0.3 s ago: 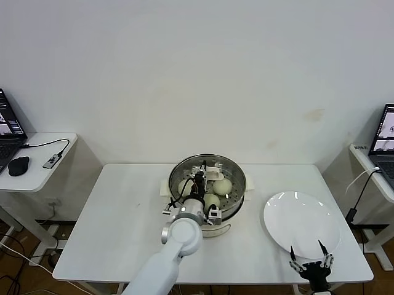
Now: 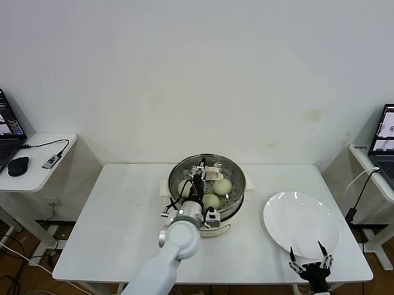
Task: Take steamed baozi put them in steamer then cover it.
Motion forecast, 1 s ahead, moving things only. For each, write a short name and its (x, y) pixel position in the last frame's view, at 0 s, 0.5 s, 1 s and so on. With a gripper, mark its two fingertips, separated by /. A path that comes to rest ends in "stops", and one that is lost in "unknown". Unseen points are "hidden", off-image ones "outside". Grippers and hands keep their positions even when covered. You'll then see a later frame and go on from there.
robot's left gripper: (205, 157)/(207, 166) (191, 159)/(200, 178) (140, 189)/(168, 200)
robot's right gripper: (318, 241)/(292, 246) (318, 242)/(291, 247) (307, 238)/(281, 243)

